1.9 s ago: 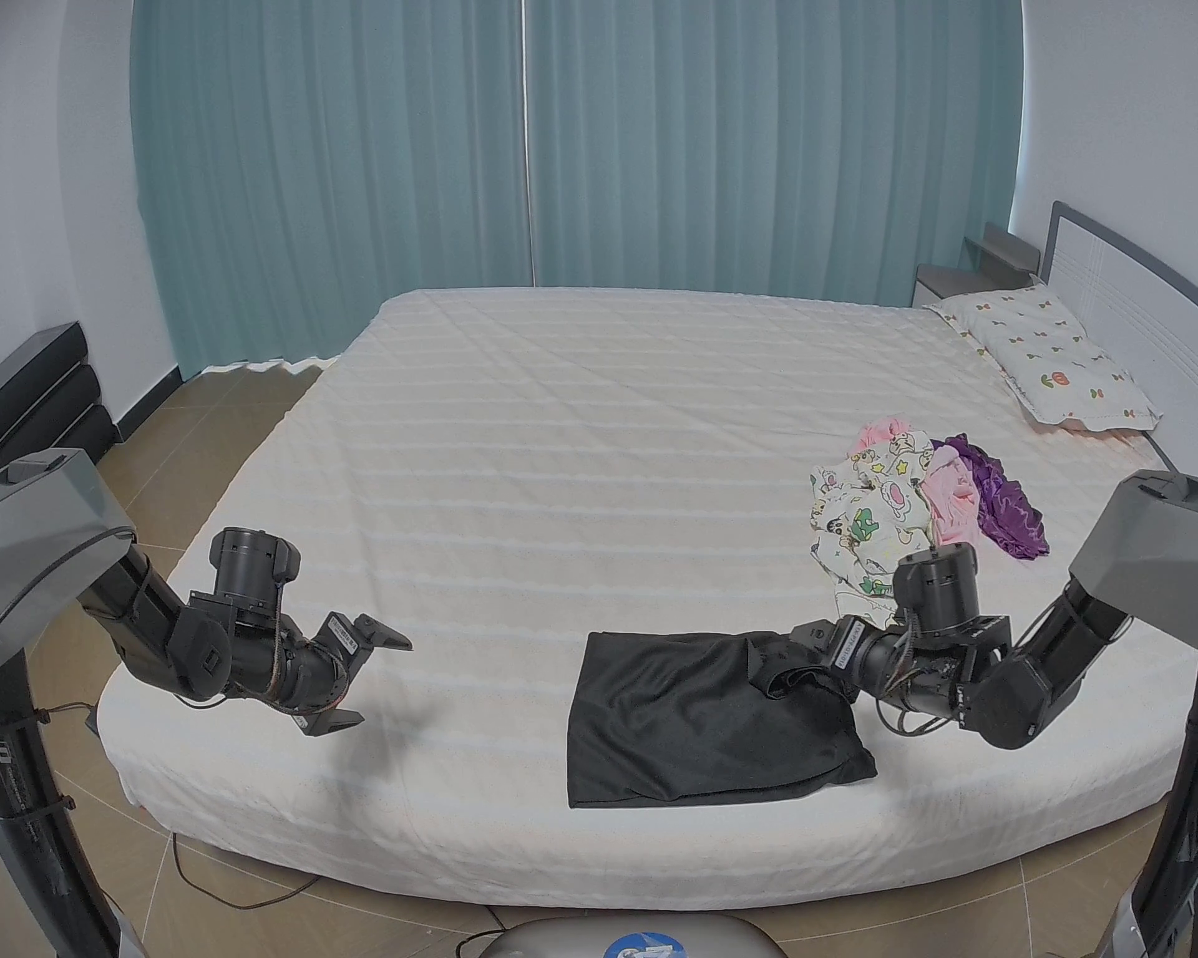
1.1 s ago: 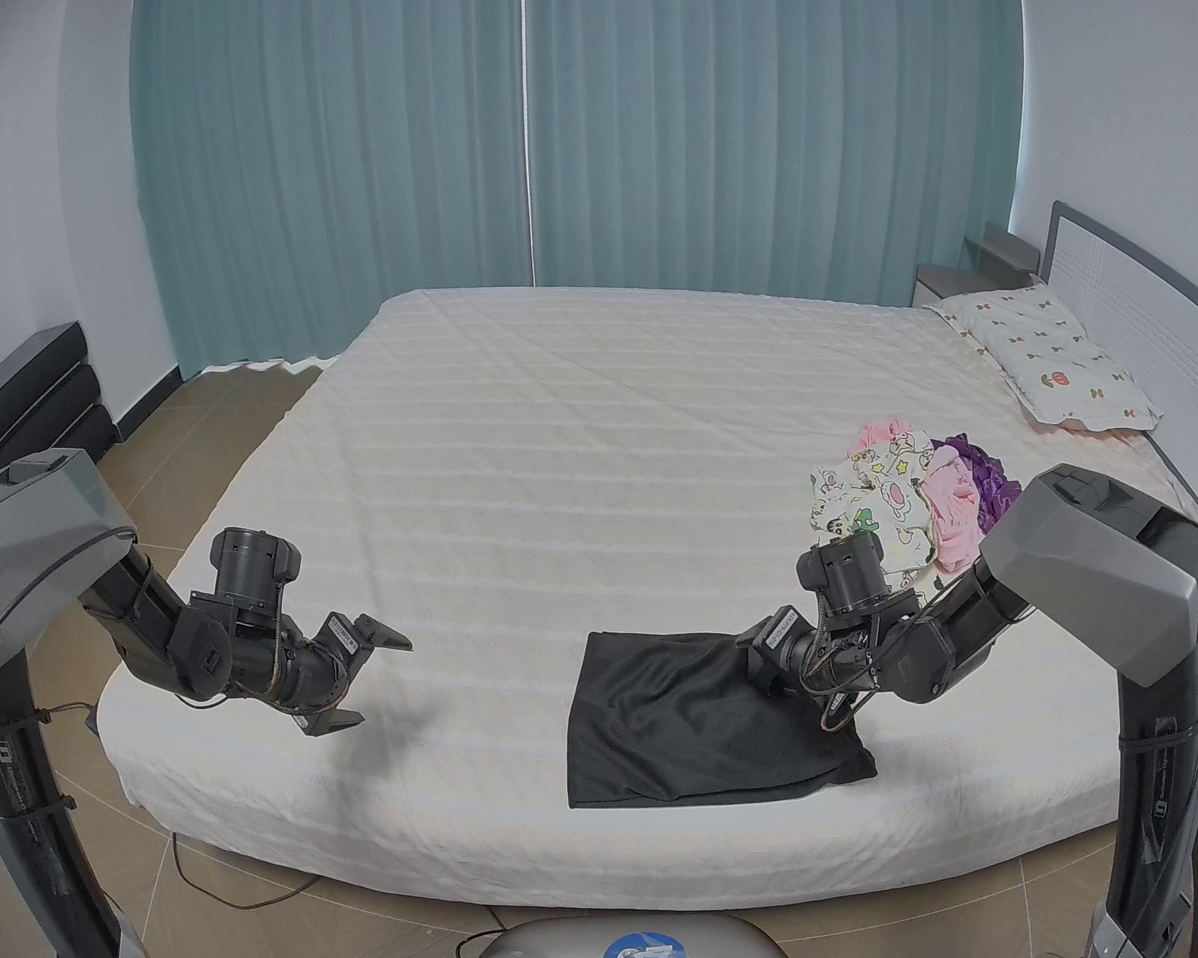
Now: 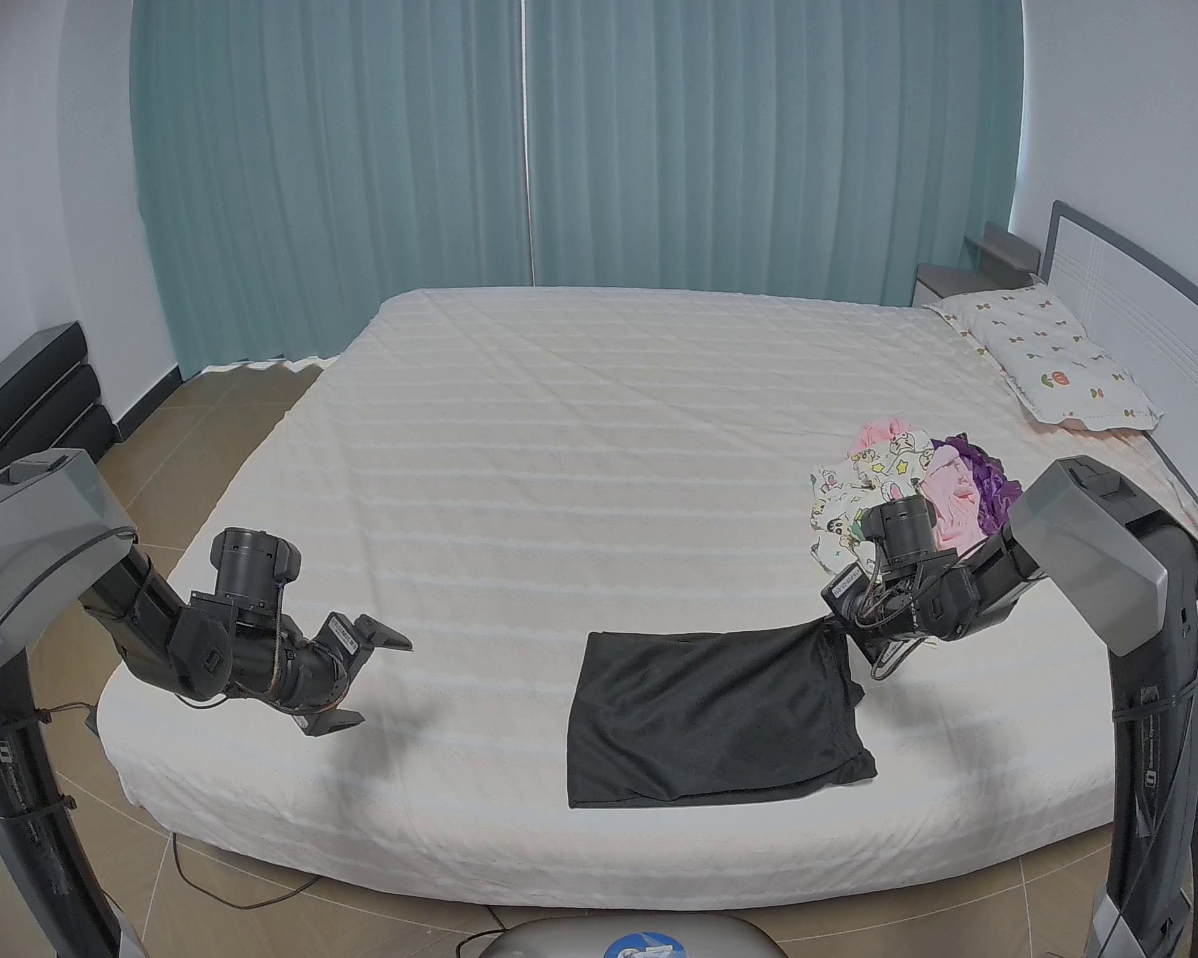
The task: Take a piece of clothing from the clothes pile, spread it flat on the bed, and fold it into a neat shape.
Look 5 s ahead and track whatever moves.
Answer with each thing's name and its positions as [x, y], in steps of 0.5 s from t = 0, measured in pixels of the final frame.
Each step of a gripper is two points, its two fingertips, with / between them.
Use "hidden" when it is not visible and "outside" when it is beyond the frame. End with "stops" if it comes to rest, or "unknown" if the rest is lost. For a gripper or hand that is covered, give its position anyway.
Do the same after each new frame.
robot's right gripper: [832, 616]/[835, 620] [824, 619]/[873, 671] [815, 683]/[871, 706] [843, 726]/[852, 729] [865, 739]/[868, 740] [880, 754]/[892, 755] [850, 664]/[905, 688] [803, 612]/[858, 639] [832, 625]/[836, 627] [846, 619]/[849, 621] [855, 622]/[858, 625]

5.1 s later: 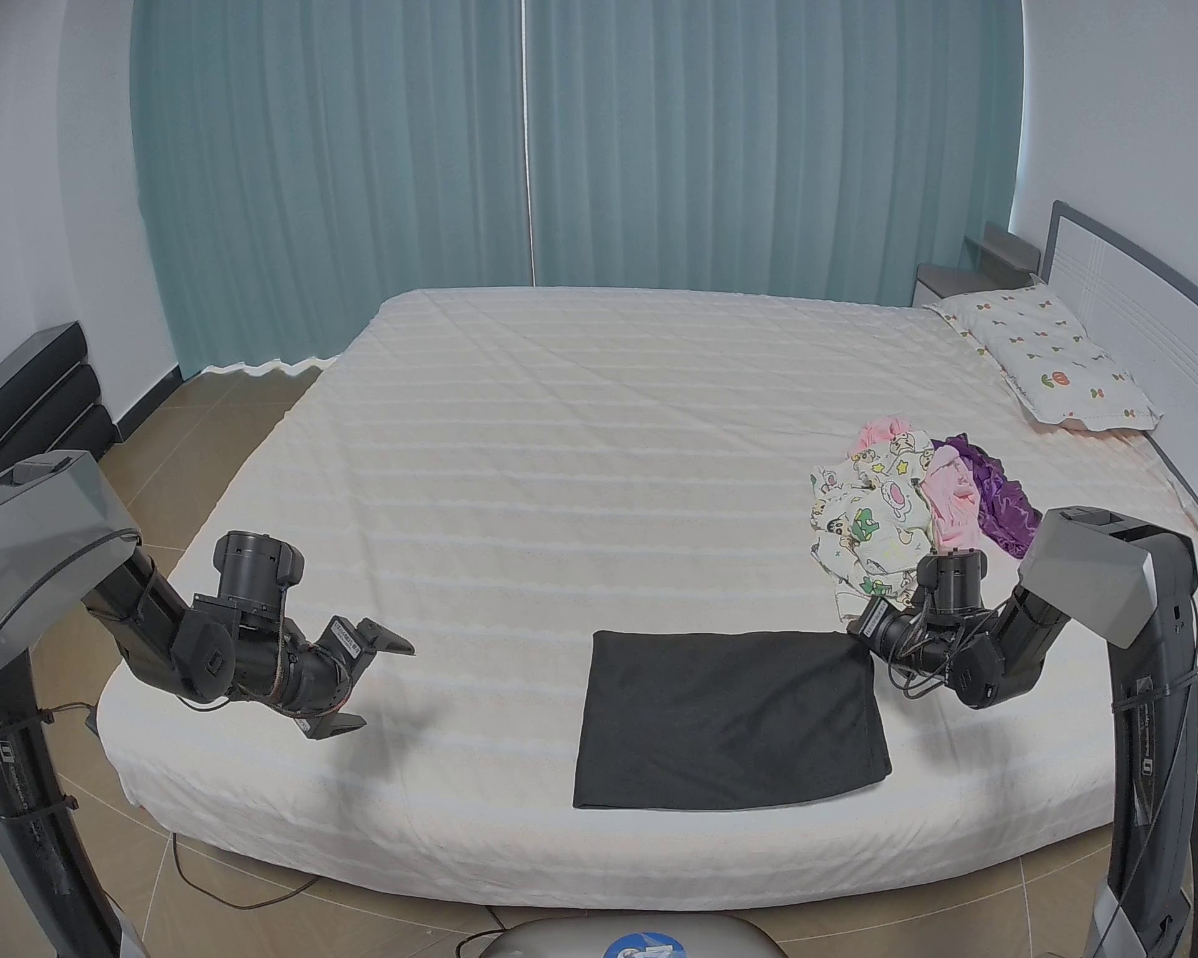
black folded shorts: [730, 720] [730, 720] [719, 709] [661, 677] [648, 682] [650, 718] [652, 752] [644, 768] [621, 775] [603, 780] [603, 780]
robot's left gripper: [366, 719]/[412, 650] [366, 719]/[412, 649] [367, 717]/[413, 647] [368, 716]/[414, 646] [368, 716]/[414, 646] [369, 718]/[415, 648] [370, 716]/[415, 646] [370, 715]/[415, 645] [371, 715]/[417, 646] [401, 728]/[473, 692] [444, 740]/[520, 732]
robot's right gripper: [851, 619]/[862, 628] [852, 612]/[898, 657] [892, 628]/[926, 687] [892, 651]/[925, 710] [890, 653]/[923, 712] [889, 654]/[922, 712] [889, 651]/[922, 709] [886, 656]/[919, 713] stops

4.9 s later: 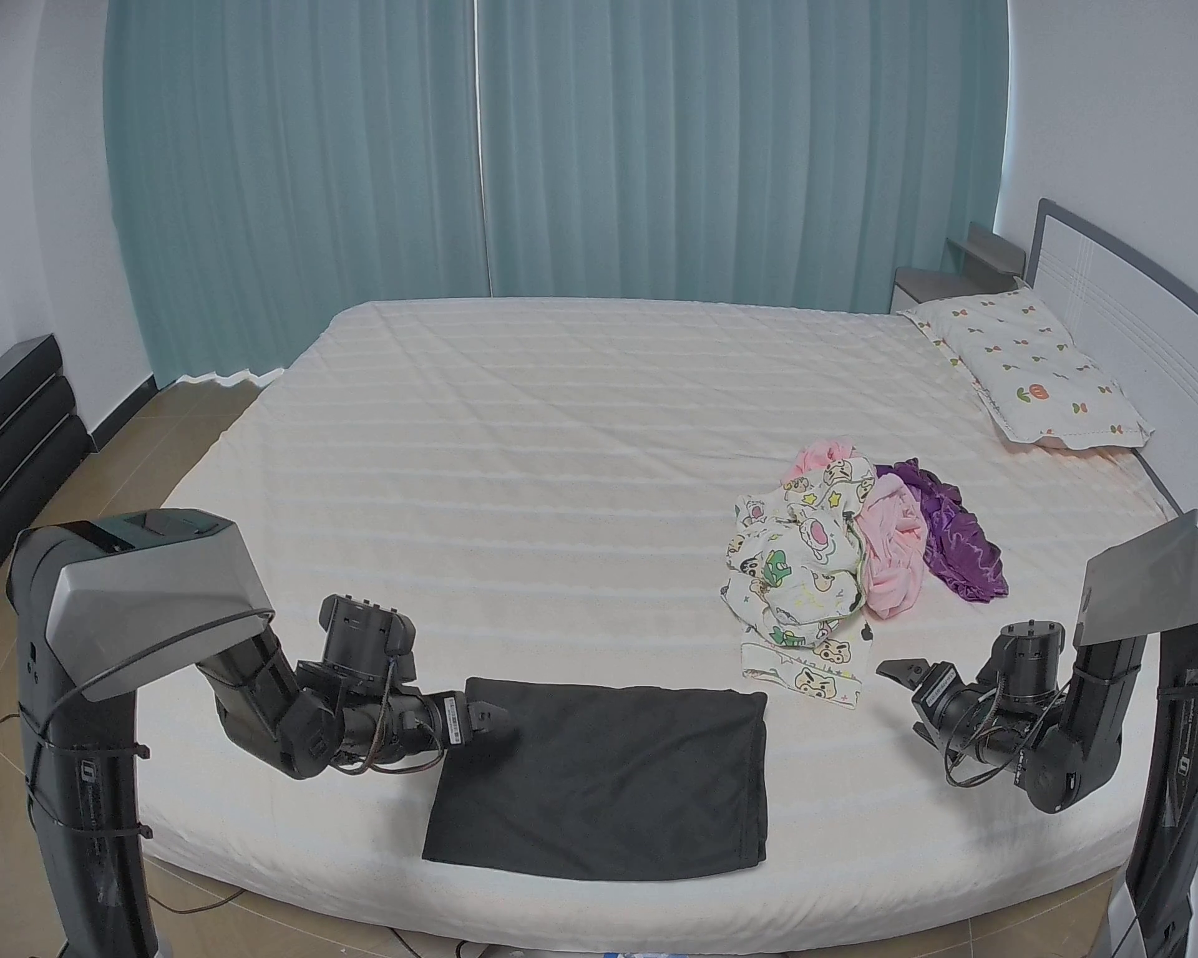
black folded shorts: [603, 780] [603, 780] [601, 782] [599, 780] [600, 776] [593, 774] [582, 768] [579, 753] [575, 740] [565, 737] [558, 745]
robot's left gripper: [434, 732]/[510, 723] [458, 746]/[524, 740] [481, 753]/[487, 753] [470, 740]/[475, 738] [460, 739]/[465, 737] [448, 730]/[453, 728] [446, 732]/[451, 730] [446, 727]/[451, 725] [436, 705]/[441, 702] [429, 692]/[434, 690] [424, 698]/[437, 692]
robot's right gripper: [883, 664]/[917, 721] [881, 666]/[914, 722] [880, 671]/[914, 726] [879, 673]/[913, 728] [878, 675]/[912, 730] [879, 674]/[912, 730] [878, 674]/[912, 730] [878, 675]/[912, 730] [878, 676]/[912, 731] [875, 677]/[910, 732] [859, 677]/[895, 730]

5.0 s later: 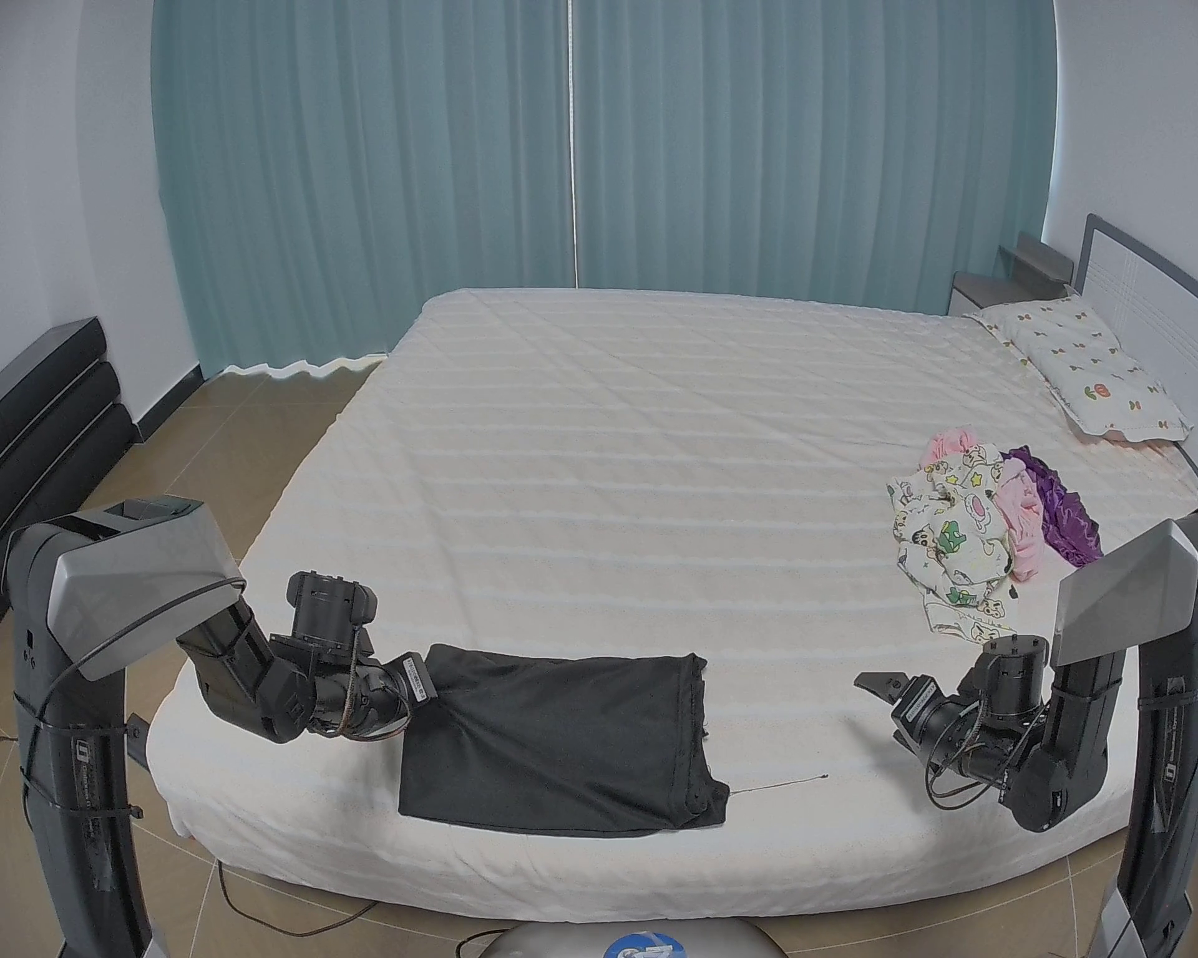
robot's left gripper: [424, 698]/[437, 692] [387, 699]/[442, 651] [380, 693]/[433, 641] stops
robot's right gripper: [859, 677]/[895, 730] [797, 688]/[846, 726] [689, 635]/[752, 668] [635, 622]/[702, 650] [644, 636]/[684, 653] [691, 620]/[695, 622] [703, 613]/[706, 615] [689, 598]/[737, 625] [696, 665]/[761, 689] [667, 749]/[739, 758] [700, 774]/[704, 774]

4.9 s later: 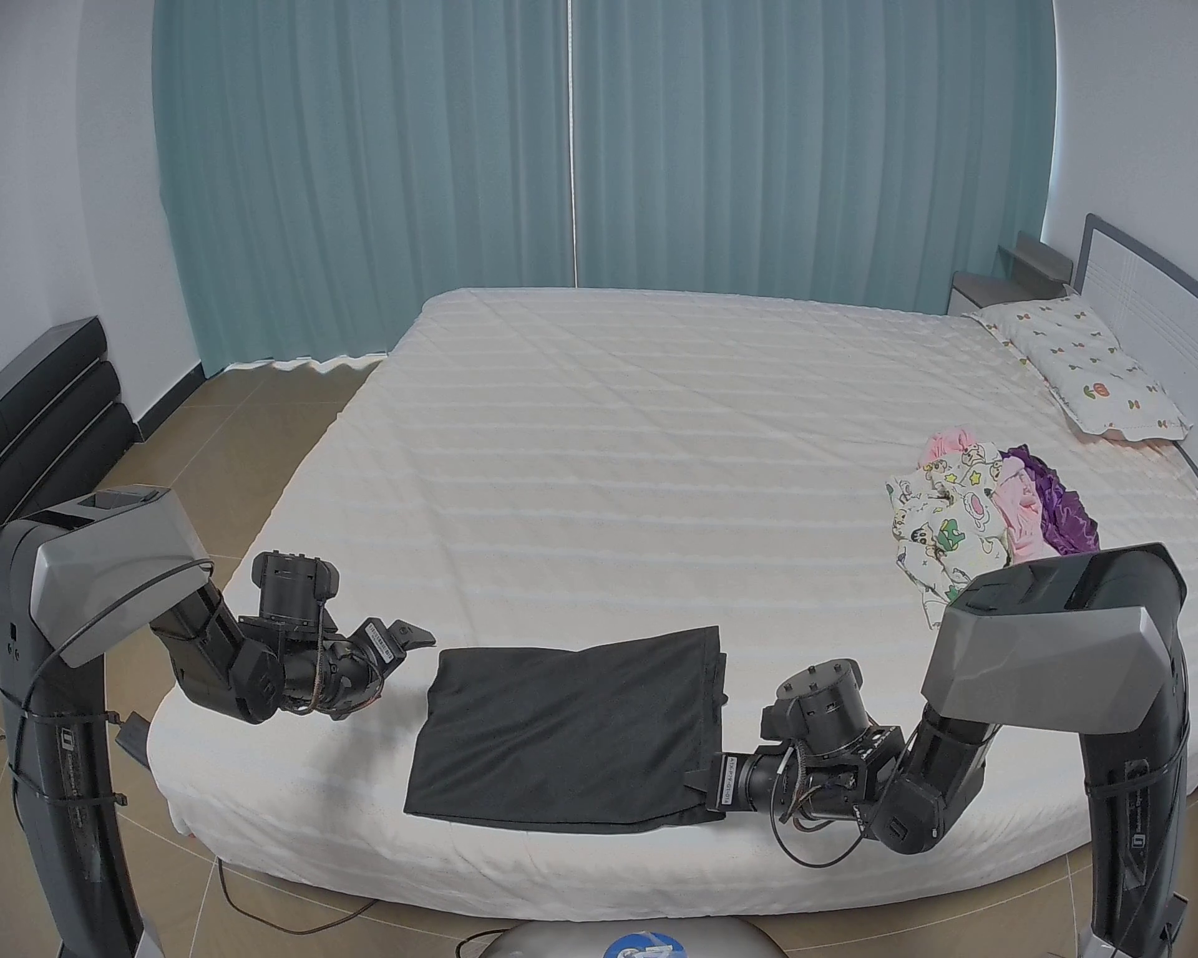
robot's left gripper: [380, 691]/[433, 640] [380, 691]/[433, 640] [380, 691]/[433, 640] [380, 691]/[433, 640] [380, 691]/[433, 640] [379, 691]/[432, 640] [380, 691]/[433, 640] [377, 689]/[429, 635] [352, 636]/[405, 574] [229, 578]/[287, 512] [68, 572]/[140, 537]
robot's right gripper: [696, 771]/[707, 771] [710, 789]/[715, 789] [713, 800]/[728, 800] [676, 738]/[750, 748] [666, 643]/[733, 669] [713, 641]/[717, 642] [719, 627]/[728, 633] [724, 606]/[785, 643] [833, 590]/[897, 627] [990, 570]/[1048, 592] [1091, 625]/[1147, 615]

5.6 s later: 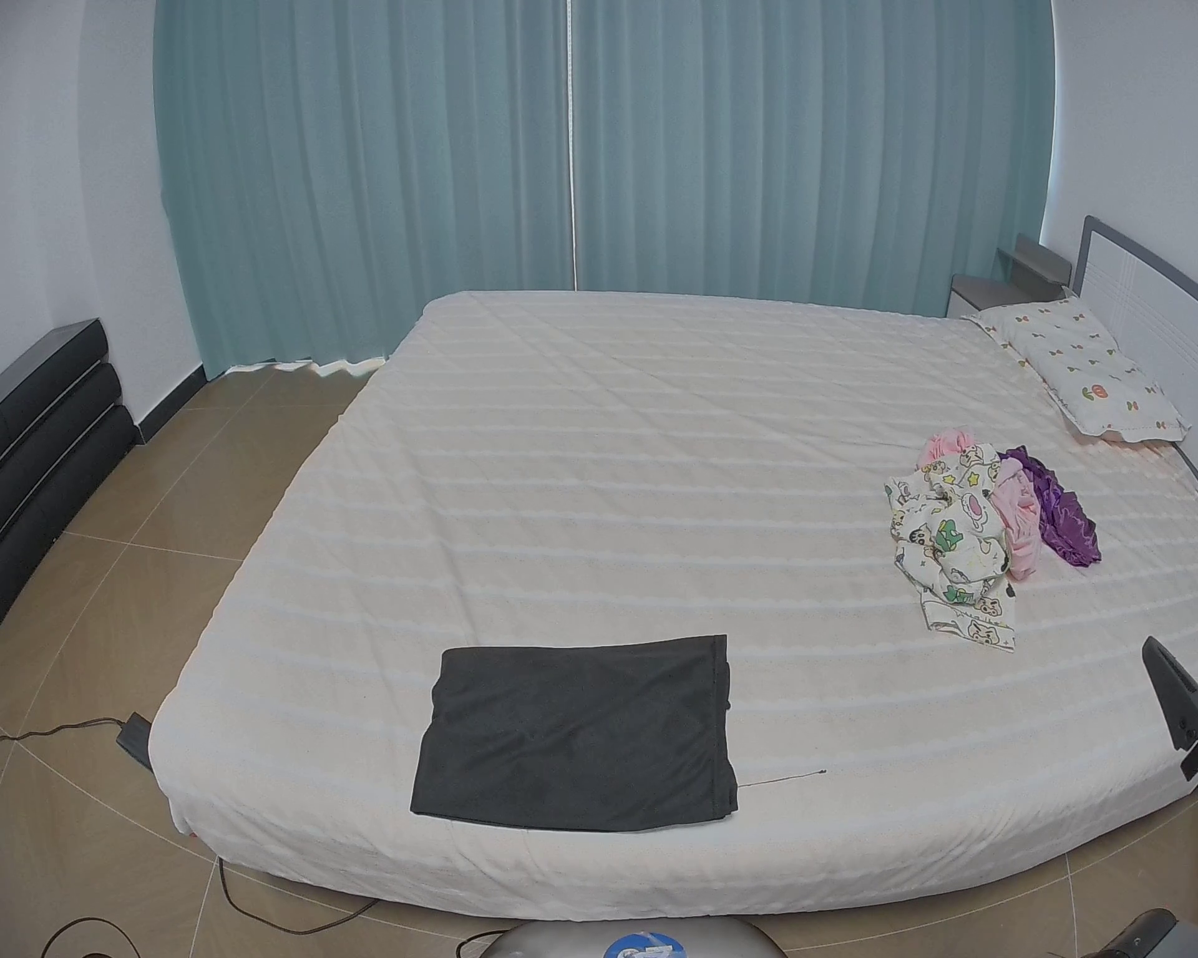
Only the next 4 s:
robot's left gripper: outside outside outside outside/[18, 718] [13, 754]/[100, 791] [47, 778]/[144, 833] [76, 798]/[168, 861] [60, 799]/[146, 847] [60, 799]/[145, 846]
robot's right gripper: [1157, 635]/outside [1148, 760]/outside [1121, 817]/[1197, 751] [1116, 820]/[1186, 764] [1115, 822]/[1182, 768] [1128, 811]/[1193, 754] stops

